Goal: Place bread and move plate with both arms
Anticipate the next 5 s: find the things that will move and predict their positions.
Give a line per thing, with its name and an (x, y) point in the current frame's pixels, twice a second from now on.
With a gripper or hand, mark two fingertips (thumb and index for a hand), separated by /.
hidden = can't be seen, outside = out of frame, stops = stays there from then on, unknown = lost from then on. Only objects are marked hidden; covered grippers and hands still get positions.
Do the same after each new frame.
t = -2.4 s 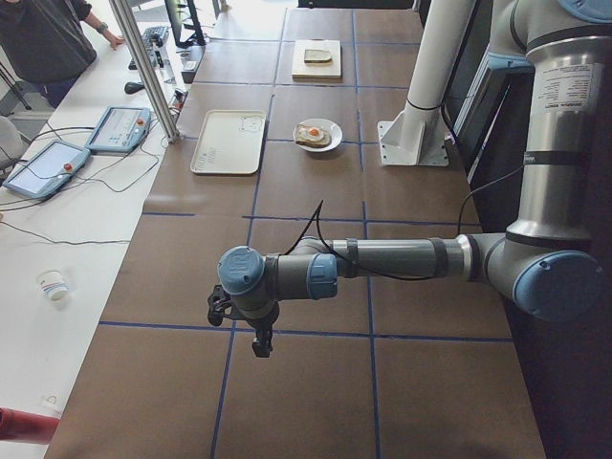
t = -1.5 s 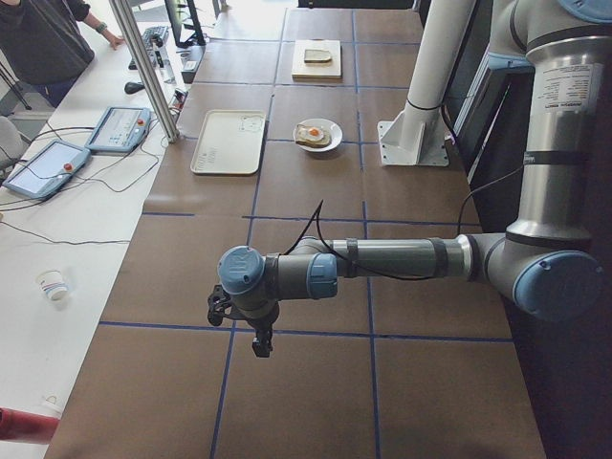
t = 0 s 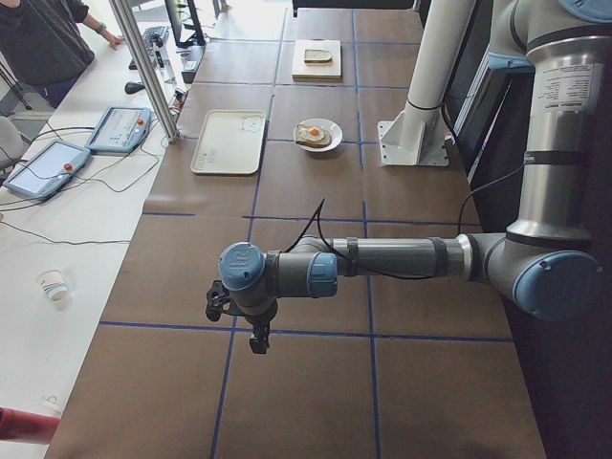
plain bread slice: (318, 55) (318, 55) (318, 55) (318, 55) (318, 55) (318, 55) (317, 55) (316, 55) (313, 62) (309, 75) (304, 88)
green-handled reacher tool: hidden hidden hidden hidden hidden hidden hidden (97, 35) (97, 40) (98, 48) (99, 56)
human hand on the right: (114, 48)/(124, 43) (114, 48)/(124, 43) (114, 48)/(124, 43) (114, 48)/(124, 43) (113, 39)/(122, 36) (112, 27)/(120, 26) (111, 17)/(117, 19) (109, 22)/(116, 22) (108, 28)/(115, 27) (107, 34)/(114, 33) (105, 41)/(112, 40)
human hand on the left: outside outside outside outside outside outside outside (90, 59)/(89, 67) (88, 64)/(87, 71) (85, 72)/(85, 79) (81, 80)/(82, 87)
robot's left gripper: (266, 346)/(272, 311) (265, 344)/(270, 309) (261, 324)/(265, 291) (256, 295)/(259, 265) (257, 280)/(259, 251) (258, 278)/(260, 250) (257, 278)/(259, 249) (256, 277)/(258, 248) (256, 276)/(258, 247) stops
robot's right gripper: (294, 19)/(294, 13) (297, 37)/(299, 32) (304, 48)/(306, 42) (311, 50)/(312, 44) (315, 54)/(316, 48) (316, 54)/(317, 50) (316, 54)/(316, 52) (315, 53)/(315, 52) (314, 49)/(314, 49) (302, 48)/(302, 48) (300, 76)/(300, 76)

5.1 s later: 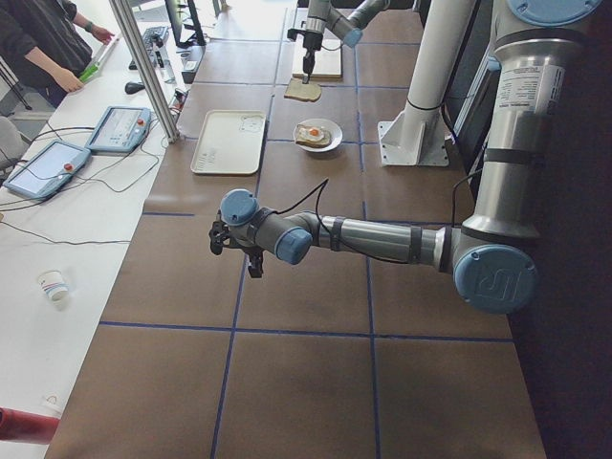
plain bread slice: (303, 91) (309, 107) (315, 123) (318, 131) stops
human hand on the right: (105, 42)/(112, 42) (104, 43)/(111, 42) (104, 44)/(110, 43) (93, 49)/(99, 48) (74, 57)/(79, 59) outside outside outside (99, 35)/(105, 37) outside outside
human hand on the left: (80, 82)/(81, 89) (81, 79)/(82, 85) (83, 75)/(83, 82) (83, 74)/(83, 81) (82, 75)/(81, 84) (83, 73)/(83, 80) (85, 71)/(86, 77) (86, 68)/(88, 75) (87, 65)/(89, 72) (83, 63)/(84, 69) (82, 65)/(81, 73)
robot's left gripper: (260, 272)/(262, 244) (262, 271)/(263, 243) (262, 271)/(264, 243) (262, 270)/(264, 242) (262, 247)/(265, 221) (275, 199)/(275, 174) (291, 171)/(287, 148) (310, 159)/(304, 137) (321, 153)/(317, 139) (322, 154)/(318, 142) (323, 154)/(320, 143)
robot's right gripper: (304, 86)/(304, 86) (316, 113)/(317, 113) (319, 123)/(320, 123) (318, 124)/(318, 124) (302, 103)/(305, 101) (289, 81)/(292, 76) (292, 61)/(291, 50) (292, 46)/(291, 36) stops

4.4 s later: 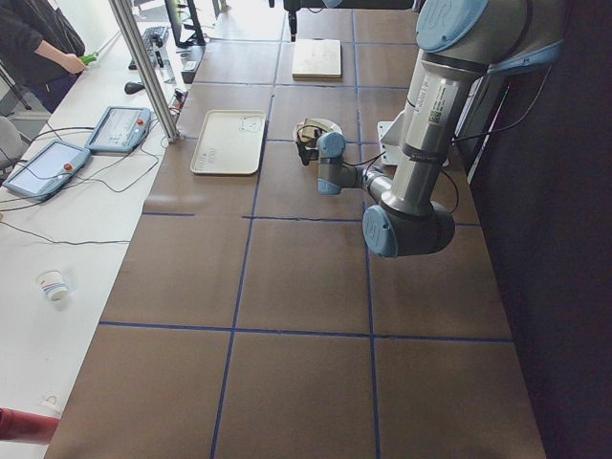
plain bread slice: (318, 132) (318, 132) (318, 132) (317, 130) (312, 127) (300, 121) (285, 116) (258, 114) (239, 118) (229, 126) (223, 132)
white round plate: (318, 135) (318, 135) (317, 135) (317, 133) (312, 130) (301, 124) (287, 119) (261, 119) (243, 123) (233, 133) (226, 140)
toast with fried egg: (313, 136) (313, 136) (313, 136) (312, 135) (307, 132) (295, 127) (281, 123) (255, 124) (238, 129) (228, 137) (221, 142)
green-handled reacher tool: (99, 51) (98, 51) (97, 50) (94, 48) (91, 45) (91, 42) (89, 40) (87, 45) stops
human hand on the left: (83, 62)/(84, 69) (82, 65)/(82, 72) (80, 68)/(79, 75) (78, 64)/(78, 73) (76, 60)/(76, 69) (74, 55)/(76, 64) (72, 52)/(76, 61) (69, 62)/(70, 71) (69, 63)/(69, 72) (71, 56)/(72, 64) (72, 52)/(74, 61)
robot's left gripper: (322, 154)/(318, 142) (323, 154)/(320, 143) (323, 153)/(320, 144) (322, 151)/(320, 144) (321, 142)/(321, 141) (313, 135)/(312, 134) (294, 126)/(294, 125) (272, 126)/(271, 125) (251, 132)/(250, 131) (243, 140)/(242, 139) (241, 148)/(234, 138)
robot's right gripper: (292, 43)/(290, 33) (292, 43)/(291, 33) (292, 43)/(290, 33) (292, 43)/(290, 33) (292, 42)/(290, 32) (292, 35)/(291, 25) (291, 23)/(292, 15) (291, 16)/(292, 9) (296, 9)/(294, 2) stops

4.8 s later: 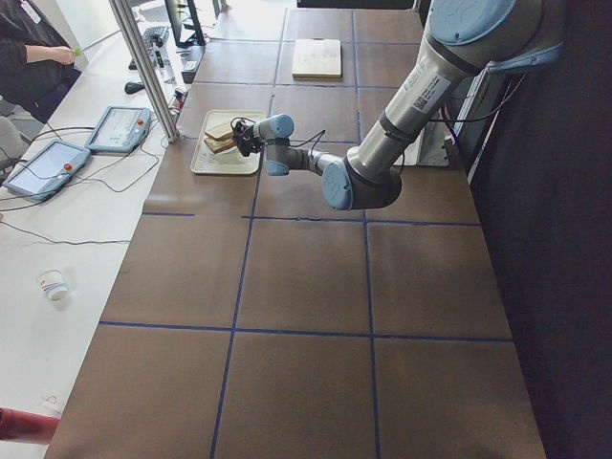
green-handled reacher tool: (90, 46) (84, 51) (80, 54) (78, 56) stops
robot's left gripper: (241, 144)/(237, 138) (247, 152)/(236, 132) (257, 166)/(251, 145) (250, 197)/(250, 174) (233, 242)/(240, 216) (226, 298)/(237, 267) (251, 345)/(260, 311) (275, 353)/(282, 318) (275, 347)/(282, 311) (276, 350)/(283, 314) (278, 353)/(284, 316)
robot's right gripper: (297, 8)/(296, 1) (298, 8)/(296, 1) (301, 7)/outside (312, 6)/outside stops

